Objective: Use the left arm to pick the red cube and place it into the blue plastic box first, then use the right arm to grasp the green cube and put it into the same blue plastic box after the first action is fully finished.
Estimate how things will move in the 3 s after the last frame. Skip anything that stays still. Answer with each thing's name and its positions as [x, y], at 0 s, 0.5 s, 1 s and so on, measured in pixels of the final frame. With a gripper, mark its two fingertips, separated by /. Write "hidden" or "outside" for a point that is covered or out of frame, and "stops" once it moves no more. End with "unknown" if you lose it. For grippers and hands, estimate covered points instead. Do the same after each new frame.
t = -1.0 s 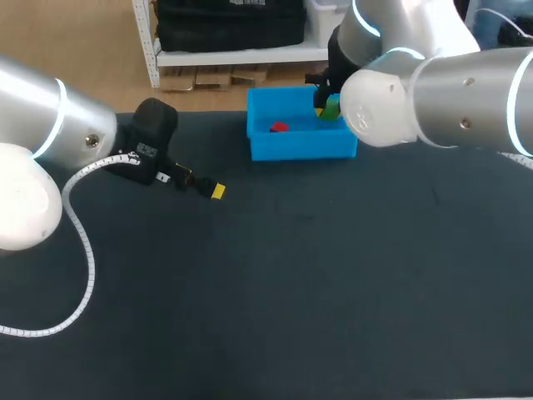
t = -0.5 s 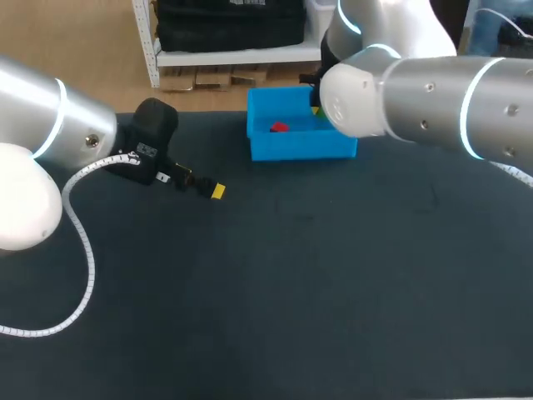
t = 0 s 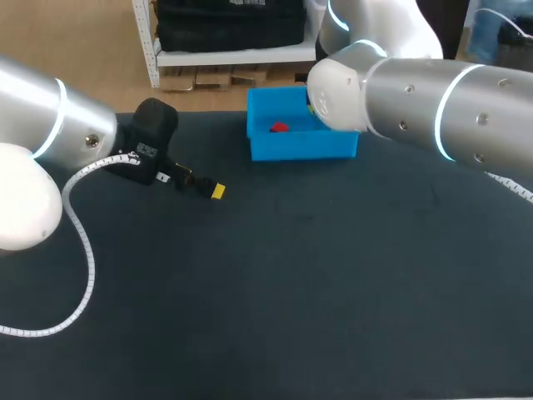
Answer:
green cube: [322, 109] [321, 110] [323, 119] hidden hidden [316, 136] [316, 136]
robot's right gripper: [314, 111]/[329, 112] [315, 112]/[329, 113] [318, 121]/[332, 121] [317, 125]/[331, 125] [317, 126]/[331, 127] [305, 119]/[342, 121] [299, 101]/[341, 103]

